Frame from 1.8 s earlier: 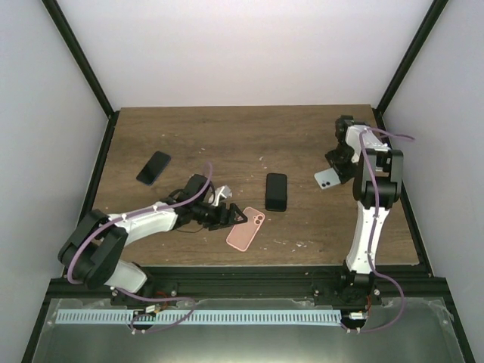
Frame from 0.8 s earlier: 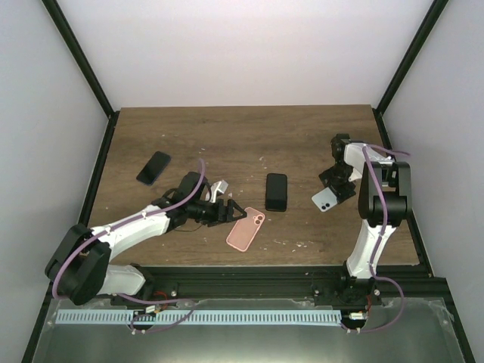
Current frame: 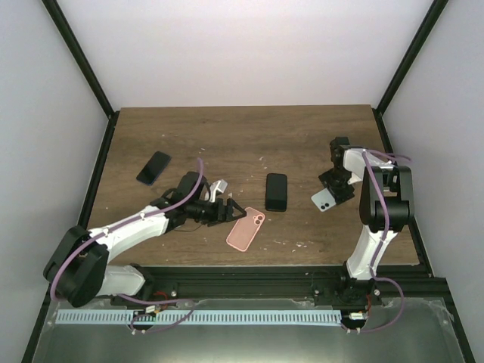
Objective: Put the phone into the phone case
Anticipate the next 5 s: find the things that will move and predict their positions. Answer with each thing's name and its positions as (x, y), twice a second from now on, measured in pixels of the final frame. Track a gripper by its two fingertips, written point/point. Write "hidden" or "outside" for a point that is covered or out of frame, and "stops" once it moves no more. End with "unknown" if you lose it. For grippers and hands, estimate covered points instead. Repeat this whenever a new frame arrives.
pale silver-blue phone: (329, 197) (323, 201) (305, 203) (287, 205) (274, 205) (272, 204) (267, 199) (254, 191) (244, 187) stops
robot's left gripper: (232, 218)/(246, 214) (235, 215)/(248, 212) (244, 213)/(255, 210) (252, 216)/(262, 212) (258, 214)/(264, 211) (261, 213)/(262, 212) (258, 211)/(259, 210) (240, 201)/(241, 200) (229, 198)/(230, 198) stops
robot's right gripper: (326, 189)/(338, 205) (320, 193)/(333, 208) (296, 202)/(311, 216) (277, 200)/(293, 215) (266, 197)/(282, 212) (265, 196)/(281, 211) (265, 190)/(285, 207) (268, 171)/(286, 170) (262, 193)/(273, 171) (261, 198)/(267, 178) (252, 190)/(255, 178)

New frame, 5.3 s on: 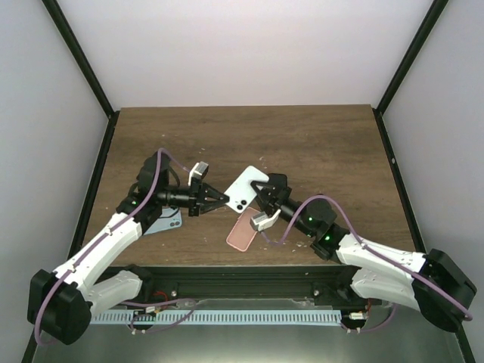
pale silver-blue phone: (246, 189) (246, 191) (247, 192) (256, 202) (259, 226) stops
pink phone case: (246, 229) (246, 229) (246, 229) (246, 229) (246, 229) (247, 230) (249, 230) (250, 230) (254, 229) stops
robot's left gripper: (229, 201)/(229, 200) (228, 201)/(230, 193) (208, 166)/(221, 157) (207, 206)/(218, 202) (221, 229)/(230, 224) (231, 235)/(237, 232) (235, 237)/(239, 234) (237, 236)/(241, 233) (242, 238)/(246, 235) (243, 236)/(247, 233) (244, 226)/(248, 224)
robot's right gripper: (251, 188)/(252, 184) (250, 191)/(251, 190) (249, 192)/(250, 190) (257, 210)/(258, 210) (259, 229)/(260, 230) (257, 229)/(258, 230) (257, 229)/(258, 230) (256, 228)/(257, 230) (255, 227)/(258, 230) (262, 221)/(269, 224) (264, 222)/(268, 223)

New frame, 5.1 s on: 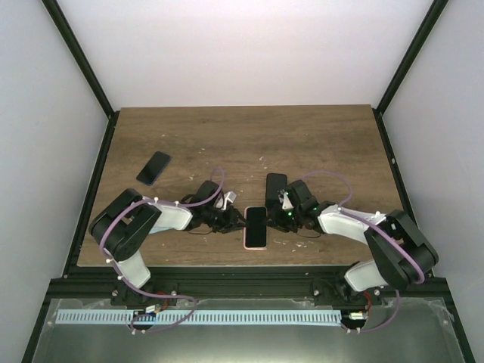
pale silver-blue phone: (256, 227) (255, 226) (254, 226) (252, 226) (251, 225) (250, 224) (249, 224) (247, 225) (244, 226) stops
pink phone case: (256, 228) (255, 228) (254, 228) (252, 227) (251, 226) (250, 225) (249, 225) (247, 226) (244, 228) stops
robot's left gripper: (244, 226)/(248, 224) (244, 226)/(247, 224) (243, 227)/(248, 225) (240, 229)/(245, 226) (240, 231)/(244, 229) (238, 231)/(242, 228) (238, 230)/(242, 227) (235, 230)/(239, 227) stops
robot's right gripper: (264, 222)/(268, 223) (263, 222)/(264, 223) (262, 217)/(272, 220) (256, 220)/(267, 225) (249, 209)/(257, 215) (257, 215)/(266, 219) (250, 223)/(261, 226) (248, 221)/(256, 227) (249, 224)/(255, 231) (245, 221)/(250, 227) (247, 225)/(250, 228)

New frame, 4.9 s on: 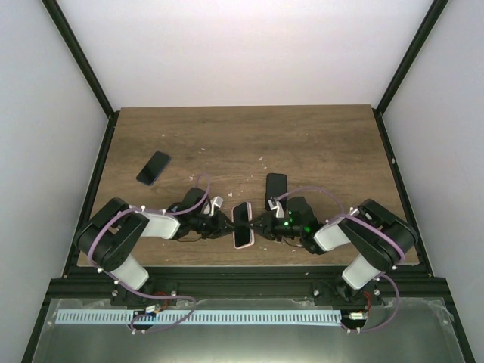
pale silver-blue phone: (242, 225) (242, 225) (244, 226) (246, 227) (247, 225) (248, 220) (246, 215) (244, 210) (243, 210) (244, 215) (245, 216)
pink phone case: (243, 225) (243, 225) (244, 227) (246, 228) (247, 226) (248, 220) (246, 215) (244, 210) (243, 210) (244, 215) (245, 216)
robot's left gripper: (234, 230)/(237, 228) (234, 231)/(237, 229) (235, 231)/(238, 229) (236, 230)/(239, 228) (236, 230)/(239, 228) (228, 217)/(235, 212) (232, 205)/(235, 203) (236, 210)/(236, 209) (237, 210)/(237, 210) (238, 216)/(238, 216) (239, 216)/(239, 216)
robot's right gripper: (246, 225)/(250, 228) (247, 226)/(250, 228) (247, 228)/(249, 229) (245, 230)/(252, 234) (248, 236)/(249, 236) (249, 226)/(250, 226) (249, 219)/(249, 219) (246, 221)/(246, 221) (245, 212)/(248, 210) (252, 197)/(255, 200) (253, 195)/(254, 195)

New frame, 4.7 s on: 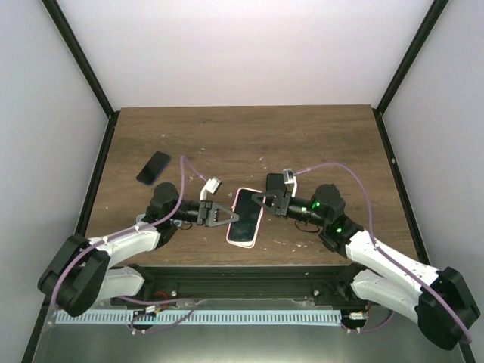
pale silver-blue phone: (245, 217) (245, 216) (244, 209) (242, 196) (242, 197) (243, 202) (244, 205) (246, 192) (247, 188) (248, 185) (251, 185)
pink phone case: (245, 217) (245, 216) (244, 209) (242, 196) (242, 197) (243, 202) (244, 205) (246, 192) (247, 188) (248, 186) (251, 186)
robot's left gripper: (239, 218)/(239, 218) (239, 216)/(239, 216) (237, 211)/(237, 212) (234, 197)/(235, 197) (234, 198)/(235, 198) (236, 204)/(236, 204) (237, 206)/(237, 207) (216, 196)/(230, 197) (188, 206)/(208, 197) (173, 214)/(195, 203) (175, 221)/(197, 209)
robot's right gripper: (253, 196)/(254, 197) (253, 195)/(254, 196) (249, 198)/(253, 201) (247, 214)/(248, 215) (250, 215)/(251, 216) (250, 204)/(252, 206) (250, 196)/(251, 196) (252, 184)/(253, 185) (252, 180)/(253, 180) (253, 179)/(255, 180) (256, 170)/(266, 176)

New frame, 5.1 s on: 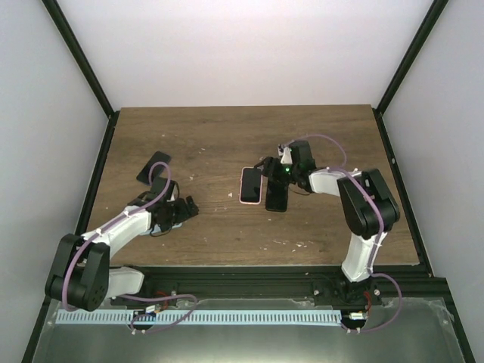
light blue phone case: (160, 222) (165, 221) (180, 205) (188, 201) (190, 203) (200, 208) (210, 211) stops
robot's left gripper: (176, 221)/(198, 209) (188, 213)/(207, 199) (199, 202)/(217, 187) (189, 187)/(208, 173) (173, 191)/(193, 178) (186, 206)/(205, 193) (195, 192)/(216, 182) (157, 156)/(182, 149) (144, 159)/(167, 155) (141, 160)/(164, 156) (145, 165)/(167, 160)
robot's right gripper: (255, 167)/(267, 174) (258, 156)/(275, 163) (262, 160)/(279, 167) (262, 162)/(279, 169) (263, 163)/(280, 169) (263, 165)/(280, 172) (266, 161)/(283, 167) (269, 164)/(287, 169) (272, 162)/(290, 164) stops

